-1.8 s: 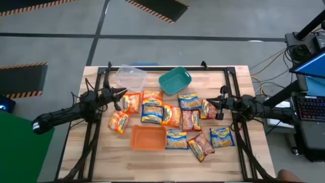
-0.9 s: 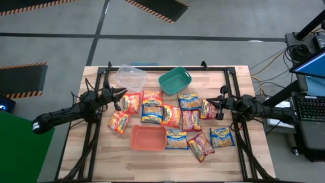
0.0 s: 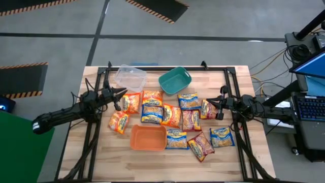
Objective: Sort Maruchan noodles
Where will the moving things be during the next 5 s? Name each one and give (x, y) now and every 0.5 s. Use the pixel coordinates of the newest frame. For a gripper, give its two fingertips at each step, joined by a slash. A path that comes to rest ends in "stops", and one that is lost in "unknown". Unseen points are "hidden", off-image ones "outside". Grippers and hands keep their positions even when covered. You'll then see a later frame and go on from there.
robot's left gripper: (127, 89)/(127, 90) (127, 89)/(127, 90) (127, 89)/(127, 90) (126, 89)/(126, 90) (124, 87)/(124, 87) (134, 93)/(133, 94) (137, 97)/(137, 98) (143, 100)/(143, 101) (146, 103)/(146, 104) (156, 102)/(156, 103) (160, 105)/(160, 106)
robot's right gripper: (204, 102)/(204, 102) (204, 102)/(204, 102) (204, 102)/(204, 102) (203, 98)/(203, 98) (194, 92)/(194, 92) (186, 95)/(186, 95) (181, 92)/(181, 92) (181, 85)/(181, 85) (191, 102)/(191, 102) (191, 103)/(191, 103) (187, 101)/(187, 101)

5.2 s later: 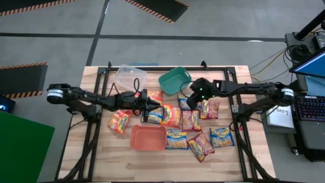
blue noodle packet: (189, 101) (189, 101) (188, 102) (188, 102) (188, 102) (187, 102) (186, 102) (186, 99) (184, 91) (181, 82) (182, 78)
robot's left gripper: (160, 105)/(161, 106) (161, 105)/(161, 106) (161, 105)/(161, 106) (160, 105)/(161, 106) (160, 105)/(161, 106) (160, 105)/(161, 106) (160, 105)/(160, 106) (159, 102)/(159, 104) (155, 100)/(155, 101) stops
robot's right gripper: (187, 99)/(187, 99) (187, 99)/(189, 97) (192, 102)/(197, 98) (192, 99)/(198, 94) (189, 102)/(194, 98) (188, 102)/(191, 100) (189, 101)/(189, 101) (189, 97)/(189, 97) (188, 89)/(188, 89) (185, 77)/(185, 77) (184, 75)/(184, 75)

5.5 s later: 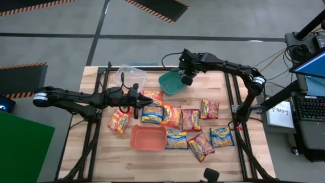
robot's left gripper: (153, 100)/(153, 102) (154, 101)/(154, 102) (155, 103)/(155, 104) (155, 105)/(155, 106) (155, 107)/(156, 108) (156, 105)/(157, 107) (157, 105)/(157, 106) (157, 105)/(157, 106) (158, 100)/(159, 102) (153, 103)/(154, 105) (139, 108)/(140, 115)
robot's right gripper: (187, 72)/(187, 72) (186, 71)/(187, 71) (187, 72)/(188, 69) (176, 86)/(177, 83) (173, 90)/(174, 88) (172, 95)/(172, 93) (174, 101)/(173, 99) (178, 98)/(178, 97) (181, 104)/(181, 103) (182, 100)/(182, 98) (182, 100)/(182, 99)

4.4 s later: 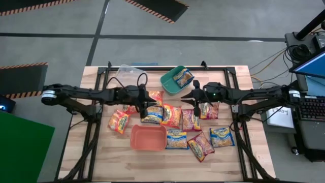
orange noodle packet: (131, 103) (131, 103) (131, 103) (131, 103) (132, 103) (136, 101) (133, 84) (135, 79) (137, 80) stops
robot's left gripper: (156, 102)/(156, 103) (143, 107)/(144, 113) (131, 107)/(131, 114) (133, 105)/(134, 112) (132, 107)/(133, 111) (135, 110)/(135, 110) (135, 88)/(135, 88) (128, 69)/(128, 69) (132, 73)/(132, 73) (137, 77)/(138, 80) (136, 76)/(139, 82)

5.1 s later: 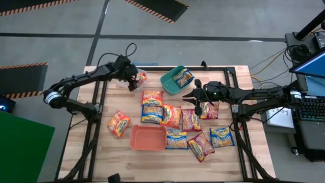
robot's left gripper: (137, 76)/(139, 82) (138, 79)/(140, 84) (137, 81)/(139, 84) (138, 79)/(138, 79) (136, 75)/(136, 75) (137, 76)/(137, 76) (137, 76)/(137, 76) (139, 75)/(140, 75) (140, 72)/(142, 74) (148, 88)/(148, 91) (150, 98)/(150, 102)
robot's right gripper: (182, 99)/(182, 98) (182, 99)/(182, 98) (182, 99)/(182, 98) (182, 99)/(182, 98) (182, 99)/(182, 98) (182, 99)/(182, 98) (182, 99)/(182, 97) (182, 99)/(182, 97) (182, 99)/(182, 98) (181, 101)/(181, 99) (179, 110)/(180, 109)

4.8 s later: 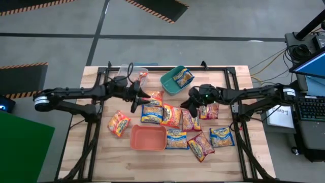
dark red noodle packet: (191, 120) (191, 120) (191, 120) (191, 120) (191, 120) (189, 118) (188, 117) (188, 115) (182, 112) (174, 114) (165, 125)
robot's left gripper: (150, 98)/(150, 102) (151, 95)/(151, 99) (153, 90)/(153, 95) (153, 89)/(153, 94) (153, 90)/(153, 94) (153, 90)/(153, 94) (153, 90)/(153, 94) (153, 89)/(153, 94) (153, 96)/(153, 101) (146, 115)/(145, 119) (140, 121)/(139, 125)
robot's right gripper: (180, 107)/(180, 106) (183, 117)/(183, 116) (195, 123)/(197, 121) (196, 128)/(201, 126) (196, 125)/(201, 124) (190, 120)/(194, 119) (191, 119)/(191, 119) (190, 116)/(190, 116) (183, 112)/(183, 112) (174, 113)/(174, 113) (163, 124)/(163, 124)

